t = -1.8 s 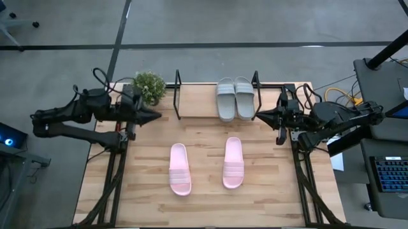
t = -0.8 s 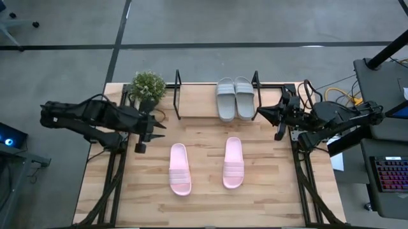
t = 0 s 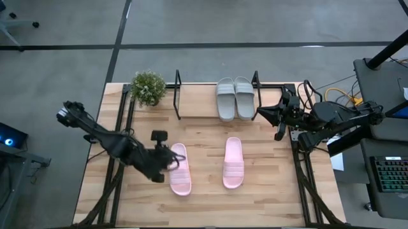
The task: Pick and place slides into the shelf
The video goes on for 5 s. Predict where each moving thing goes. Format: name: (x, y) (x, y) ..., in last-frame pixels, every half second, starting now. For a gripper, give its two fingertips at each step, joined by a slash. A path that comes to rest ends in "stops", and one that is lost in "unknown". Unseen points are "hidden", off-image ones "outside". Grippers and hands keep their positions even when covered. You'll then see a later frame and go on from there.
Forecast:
robot's left gripper: (178, 155)/(178, 159) (177, 165)/(176, 168) (176, 176)/(174, 185) (177, 182)/(177, 187) (175, 185)/(175, 190) (177, 179)/(178, 185) (180, 170)/(183, 183) (181, 177)/(184, 187) (180, 177)/(182, 187) (180, 178)/(182, 187) (180, 173)/(182, 181)

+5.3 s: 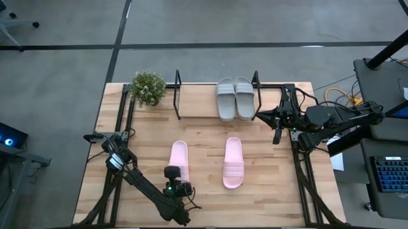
pink slide sandal: (179, 167) (179, 167) (179, 167) (183, 169) (190, 160) (195, 129) (196, 104) (196, 95) (195, 94) (193, 93) (190, 96)
robot's left gripper: (180, 171)/(181, 179) (181, 171)/(182, 176) (180, 172)/(180, 172) (184, 174)/(184, 174) (190, 166)/(190, 166) (193, 135)/(193, 135) (196, 110)/(196, 110) (197, 99)/(197, 99) (196, 94)/(196, 94) (195, 94)/(195, 94) (193, 97)/(193, 97)

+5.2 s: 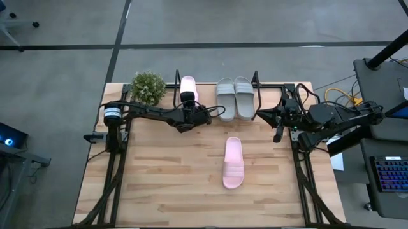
robot's left gripper: (192, 98)/(192, 98) (194, 97)/(194, 97) (191, 99)/(191, 99) (190, 98)/(190, 98) (191, 99)/(191, 104) (190, 98)/(191, 105) (189, 101)/(190, 108) (191, 104)/(192, 111) (200, 119)/(200, 127) (203, 123)/(205, 132) (195, 113)/(195, 113)
robot's right gripper: (256, 112)/(256, 112) (256, 112)/(256, 112) (256, 112)/(256, 112) (256, 111)/(256, 111) (256, 111)/(256, 111) (256, 111)/(256, 111) (256, 111)/(256, 111) (256, 111)/(256, 111) (256, 111)/(256, 111) (255, 114)/(255, 114) (250, 129)/(250, 129)

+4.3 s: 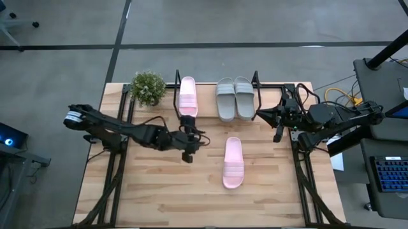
robot's left gripper: (206, 131)/(206, 140) (200, 115)/(201, 121) (186, 105)/(186, 105) (179, 101)/(179, 101) (170, 98)/(170, 98) (162, 94)/(162, 95) (160, 94)/(160, 94) (162, 95)/(162, 95) stops
robot's right gripper: (256, 112)/(256, 111) (252, 124)/(252, 123) (255, 136)/(255, 135) (246, 162)/(244, 148) (231, 172)/(232, 158) (229, 182)/(231, 171) (228, 182)/(230, 173) (232, 179)/(235, 170) (234, 173)/(237, 165) (233, 171)/(236, 163) (235, 167)/(235, 166)

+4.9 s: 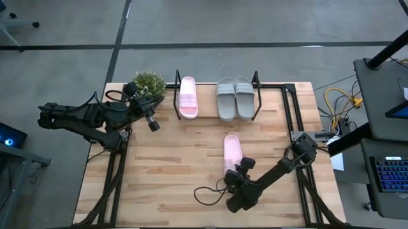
pink slide sandal: (233, 160) (225, 146) (216, 131) (207, 116) (197, 99) (202, 87) (205, 95) (206, 100) stops
robot's left gripper: (163, 96)/(163, 96) (163, 96)/(163, 96) (163, 96)/(163, 96) (153, 95)/(153, 95) (142, 91)/(142, 91) (142, 91)/(142, 91) (140, 90)/(140, 90) (139, 89)/(139, 89) (138, 90)/(138, 90) (136, 89)/(136, 89) (135, 89)/(135, 89)
robot's right gripper: (234, 167)/(235, 165) (234, 165)/(234, 164) (218, 149)/(218, 149) (211, 121)/(211, 121) (198, 108)/(198, 108) (205, 85)/(205, 85) (206, 94)/(206, 94) (208, 98)/(208, 98) stops

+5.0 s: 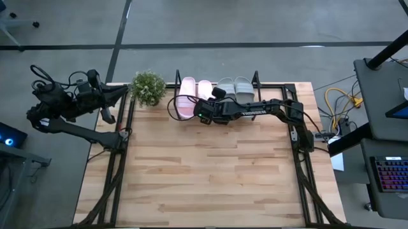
robot's left gripper: (135, 89)/(135, 89) (134, 88)/(134, 88) (134, 88)/(134, 88) (134, 89)/(134, 89) (135, 90)/(135, 90) (134, 90)/(134, 90) (134, 95)/(134, 95) (126, 93)/(126, 93) (111, 88)/(111, 89) (127, 102)/(127, 102) (137, 111)/(137, 111)
robot's right gripper: (208, 101)/(208, 101) (206, 105)/(206, 105) (207, 107)/(209, 103) (208, 108)/(211, 103) (206, 112)/(210, 106) (205, 113)/(208, 106) (173, 133)/(174, 126) (196, 120)/(196, 120) (245, 114)/(245, 114) (267, 116)/(267, 116) (260, 112)/(260, 112)

